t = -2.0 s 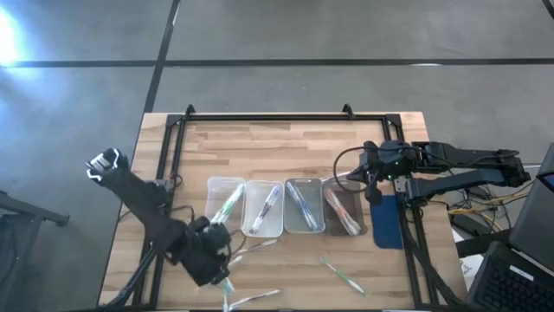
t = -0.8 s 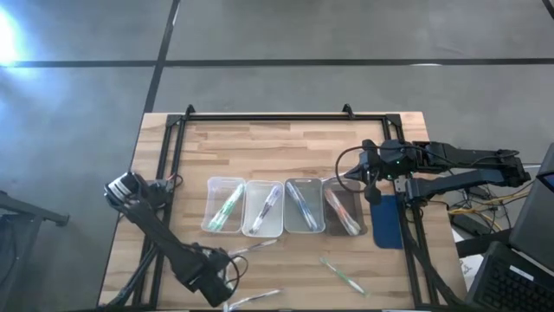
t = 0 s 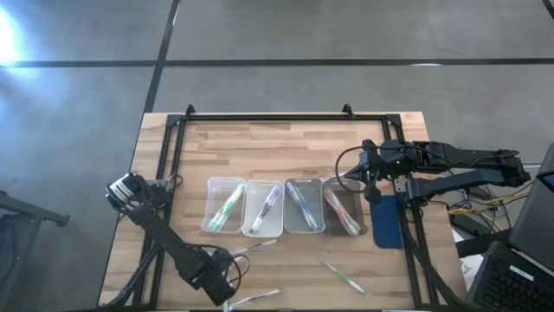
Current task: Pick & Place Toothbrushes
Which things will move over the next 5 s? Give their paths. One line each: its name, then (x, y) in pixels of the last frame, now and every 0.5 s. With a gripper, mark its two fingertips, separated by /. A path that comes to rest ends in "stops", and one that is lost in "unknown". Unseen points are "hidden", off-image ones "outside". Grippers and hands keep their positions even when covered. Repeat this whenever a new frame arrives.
wrapped orange toothbrush: (220, 271) (220, 271) (219, 272) (226, 283) (233, 290) (252, 295) (272, 275) (290, 251) (298, 226) (301, 214) (303, 213)
wrapped blue toothbrush: (221, 270) (221, 270) (220, 268) hidden (216, 245) (223, 238) stops
robot's left gripper: (211, 276)/(217, 284) (212, 276)/(217, 282) (215, 278)/(215, 279) (220, 285)/(220, 285) (218, 283)/(218, 283) (232, 303)/(232, 303) (263, 275)/(263, 275) (293, 251)/(293, 252) (292, 225)/(292, 225) (283, 208)/(283, 208) (299, 212)/(299, 212)
robot's right gripper: (344, 177)/(344, 177) (344, 177)/(344, 177) (344, 177)/(344, 177) (344, 177)/(344, 177) (344, 177)/(344, 177) (344, 177)/(344, 177) (343, 177)/(343, 177) (332, 178)/(332, 178) (330, 178)/(330, 178) (322, 187)/(322, 187) (331, 203)/(331, 203)

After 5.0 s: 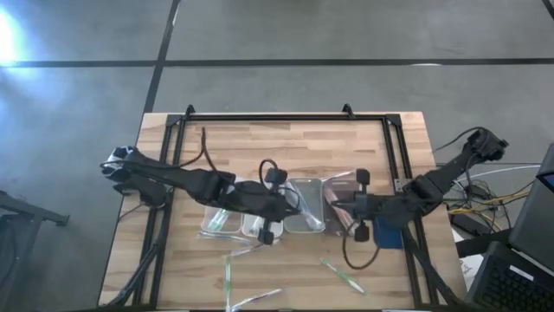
wrapped orange toothbrush: (303, 213) (297, 211) (290, 209) (288, 208) (290, 209) (293, 209) stops
robot's left gripper: (299, 212)/(299, 212) (292, 216)/(292, 216) (276, 207)/(276, 207) (271, 209)/(271, 209) (273, 212)/(273, 212) (275, 211)/(275, 211) (277, 213)/(277, 213) (276, 213)/(276, 213) (279, 213)/(279, 213) stops
robot's right gripper: (331, 203)/(331, 203) (332, 204)/(332, 204) (323, 211)/(323, 211) (306, 214)/(306, 214) (303, 215)/(303, 206) (305, 220)/(305, 209) (307, 216)/(307, 210) (307, 215)/(307, 210) (301, 217)/(300, 209) (303, 216)/(303, 210) (303, 213)/(303, 212)

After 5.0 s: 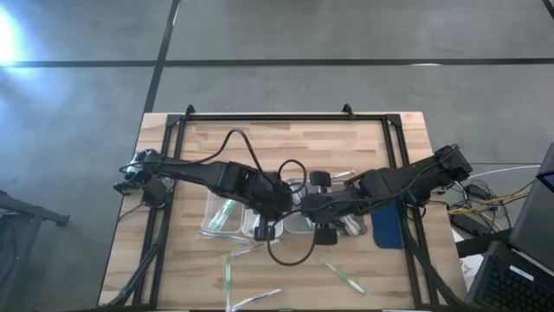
wrapped orange toothbrush: (296, 211) (312, 202) (330, 204) (346, 204) (348, 204) (347, 204) stops
robot's left gripper: (282, 214)/(281, 215) (266, 201)/(266, 211) (262, 193)/(263, 202) (267, 204)/(268, 212) stops
robot's right gripper: (303, 213)/(303, 212) (324, 202)/(324, 202) (348, 206)/(348, 206) (361, 214)/(361, 214) (360, 211)/(360, 211) (357, 210)/(357, 210) (356, 209)/(356, 209) (353, 213)/(354, 212) (351, 218)/(357, 213) (364, 215)/(370, 211) (377, 227)/(382, 221)

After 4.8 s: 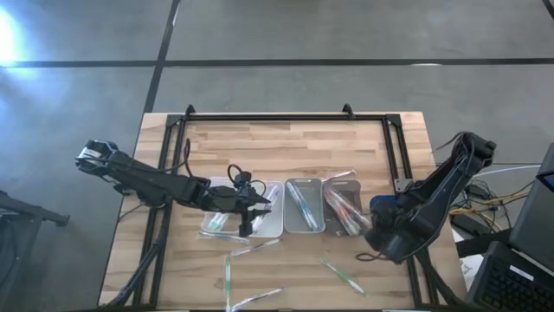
robot's left gripper: (270, 202)/(271, 210) (270, 202)/(271, 210) (270, 202)/(271, 210) (270, 202)/(271, 210) (270, 202)/(271, 210) (270, 202)/(271, 210) (270, 202)/(270, 211) (270, 202)/(270, 211) (270, 202)/(270, 211) (270, 202)/(270, 211) (253, 216)/(252, 224)
robot's right gripper: (375, 223)/(380, 218) (376, 228)/(381, 220) (371, 231)/(376, 222) (368, 227)/(372, 220) (370, 224)/(370, 224) (366, 226)/(366, 226) (364, 226)/(364, 226) (362, 232)/(362, 231) (362, 236)/(366, 229) (355, 238)/(358, 227) (343, 222)/(345, 212)

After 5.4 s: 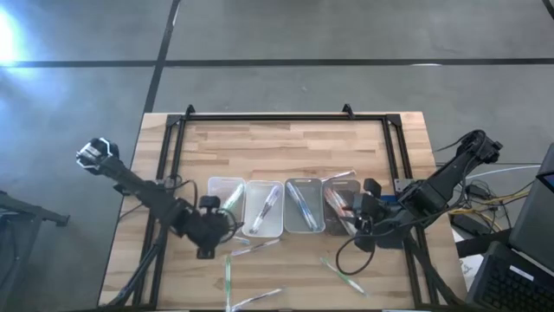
wrapped blue toothbrush: (223, 237) (223, 237) (223, 237) (223, 237) (223, 237) (223, 237) (223, 237) (223, 237) (223, 238) (224, 244) (229, 249)
robot's left gripper: (224, 227)/(224, 234) (222, 239)/(221, 244) (195, 253)/(194, 256) (195, 232)/(195, 235) (197, 229)/(197, 236) (199, 229)/(199, 239) (202, 230)/(202, 241) (204, 232)/(204, 243) (204, 236)/(204, 243) (203, 240)/(202, 243) (198, 261)/(198, 263)

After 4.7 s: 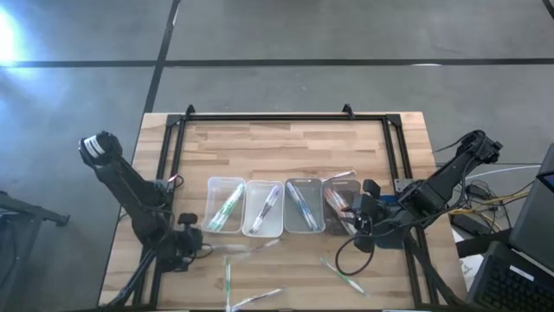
wrapped blue toothbrush: (224, 248) (233, 250) (242, 234) (264, 209) (283, 206) (286, 216) (296, 226) (297, 228) (297, 228) (297, 228) (300, 214)
robot's left gripper: (201, 247)/(201, 248) (200, 265)/(200, 267) (224, 235)/(225, 237) (253, 208)/(253, 210) (269, 206)/(269, 208) (272, 213)/(272, 215) (285, 217)/(285, 219) (288, 219)/(288, 221) (288, 219)/(288, 221) (288, 218)/(288, 222) (277, 188)/(280, 202)
robot's right gripper: (340, 218)/(342, 212) (340, 219)/(342, 211) (340, 220)/(342, 210) (330, 211)/(334, 200) (309, 220)/(312, 210) (295, 217)/(298, 209) (290, 224)/(293, 211) (288, 224)/(290, 213) (287, 225)/(287, 223) (287, 224)/(287, 223) (290, 211)/(291, 209)

